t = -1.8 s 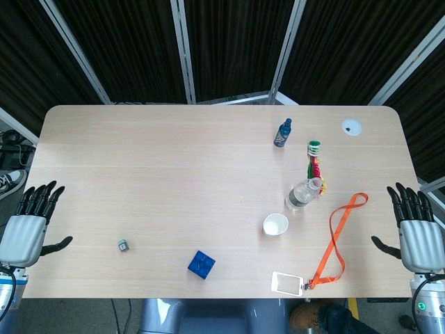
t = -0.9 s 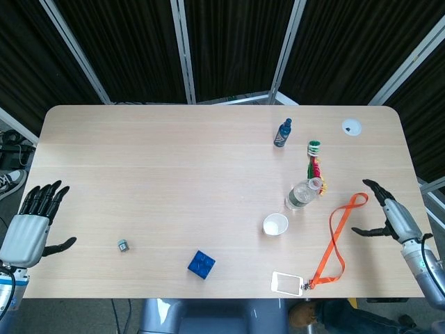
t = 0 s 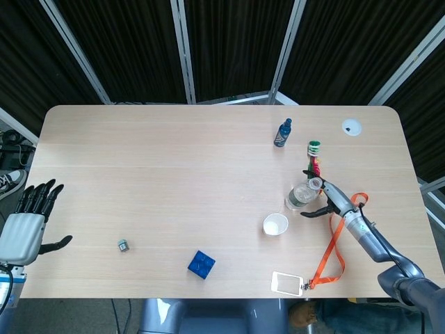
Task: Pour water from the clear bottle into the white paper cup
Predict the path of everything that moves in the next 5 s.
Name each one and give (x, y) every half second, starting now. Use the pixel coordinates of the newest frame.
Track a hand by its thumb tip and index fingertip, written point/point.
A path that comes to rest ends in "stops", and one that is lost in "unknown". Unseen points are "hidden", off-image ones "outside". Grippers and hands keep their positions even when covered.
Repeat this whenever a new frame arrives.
clear plastic bottle: (303, 193) (302, 193) (300, 193) (304, 189) (322, 192) (333, 200) (330, 209) (325, 208) (323, 204) (323, 201) (324, 199)
left robot hand: (72, 236)/(64, 184) (73, 237)/(65, 185) (72, 236)/(64, 184) (75, 239)/(67, 186) (76, 241)/(69, 188) (77, 243)/(70, 189) (79, 244)/(74, 190) stops
right robot hand: (300, 213)/(302, 170) (290, 205)/(296, 164) (287, 205)/(293, 164) (289, 196)/(292, 183) (307, 200)/(309, 186) (322, 211)/(319, 191) (324, 221)/(316, 196) (321, 219)/(312, 195) (319, 216)/(309, 192) (318, 214)/(307, 189) (318, 212)/(307, 188)

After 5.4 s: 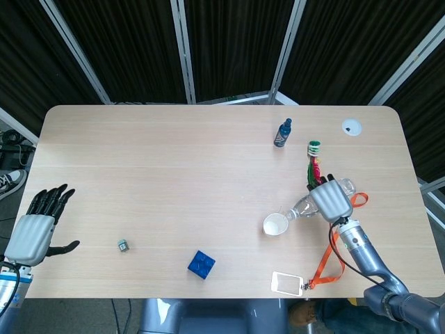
clear plastic bottle: (325, 198) (325, 198) (325, 198) (318, 198) (307, 194) (295, 186) (294, 185) (296, 186) (299, 187) (305, 190) (307, 190)
right robot hand: (318, 212)/(307, 187) (319, 212)/(308, 187) (319, 212)/(308, 187) (315, 212)/(306, 186) (297, 205)/(296, 182) (281, 195)/(284, 178) (279, 192)/(283, 177) (280, 191)/(285, 176) (284, 195)/(292, 166) (296, 199)/(308, 158) (319, 215)/(328, 169)

